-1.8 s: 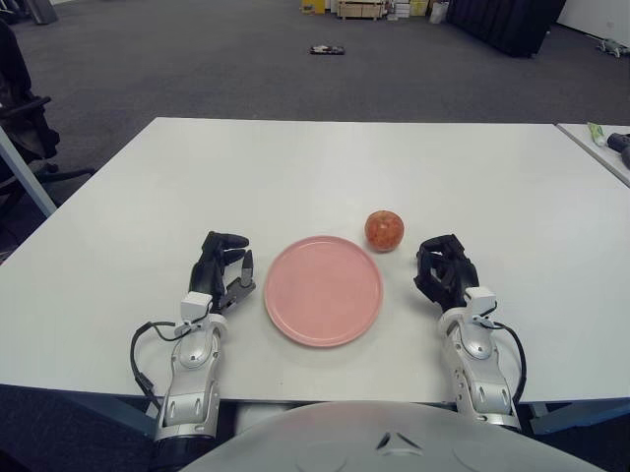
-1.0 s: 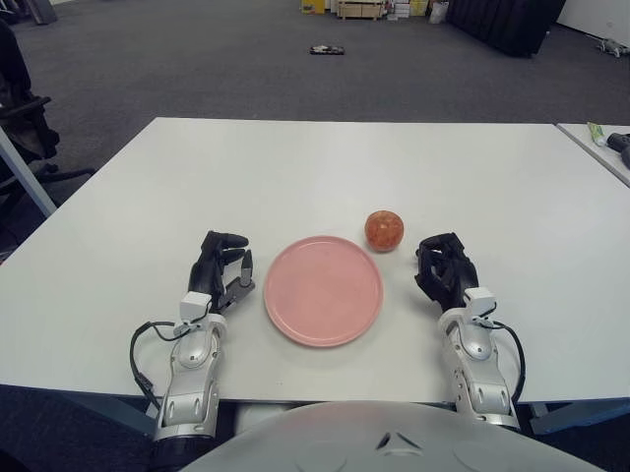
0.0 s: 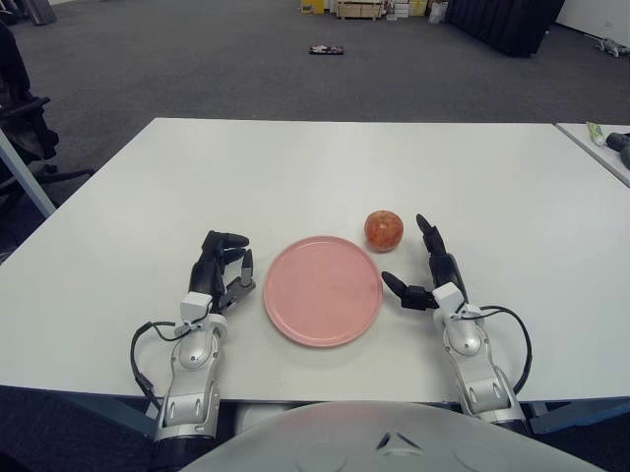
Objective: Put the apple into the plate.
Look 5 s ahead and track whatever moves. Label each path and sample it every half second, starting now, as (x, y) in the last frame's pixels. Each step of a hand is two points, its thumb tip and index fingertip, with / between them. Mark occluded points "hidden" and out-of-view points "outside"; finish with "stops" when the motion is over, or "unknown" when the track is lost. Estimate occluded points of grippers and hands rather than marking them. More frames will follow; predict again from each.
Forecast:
red apple: (384, 231) (384, 231) (384, 230) (383, 229) (384, 229) (391, 230) (401, 233) (411, 236) (419, 239) (422, 237) (422, 233)
right robot hand: (383, 273)/(418, 215) (370, 251)/(409, 188) (359, 229)/(400, 165) (350, 215)/(387, 154) (344, 213)/(373, 157) (351, 221)/(375, 168) (366, 234)/(386, 182) (388, 250)/(408, 197) (399, 258)/(421, 204) (405, 257)/(431, 204) (408, 253)/(436, 202)

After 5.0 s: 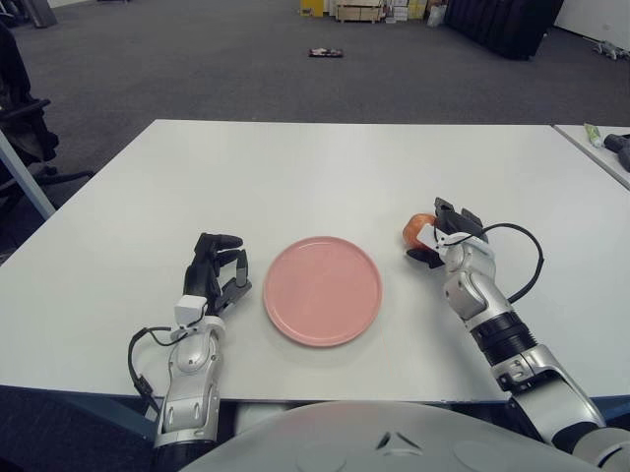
red apple: (422, 233) (419, 228) (416, 222) (416, 220) (415, 220) (416, 221) (415, 213) (407, 204) (367, 219) (331, 261) (324, 281)
right robot hand: (408, 253)/(436, 202) (404, 246)/(430, 202) (399, 239)/(424, 202) (399, 235)/(423, 203) (399, 235)/(422, 204) (398, 234)/(421, 204) (395, 225)/(418, 195) (385, 216)/(408, 182) (350, 242)/(360, 194) (325, 291)/(313, 237) (323, 313)/(303, 262)

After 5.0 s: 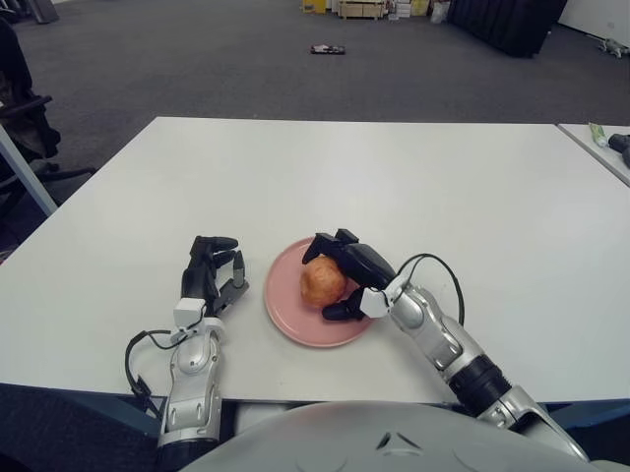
red apple: (324, 281) (321, 283) (323, 284) (322, 284) (307, 279) (293, 266) (291, 264) (295, 272) (302, 273) (308, 271) (304, 276)
right robot hand: (323, 313)/(303, 262) (323, 313)/(300, 263) (328, 314)/(302, 252) (331, 317)/(301, 236) (349, 300)/(324, 202) (385, 264)/(374, 173) (409, 238)/(412, 183) (413, 233)/(423, 211) (411, 239)/(417, 232) (410, 246)/(409, 245) (415, 247)/(414, 245)

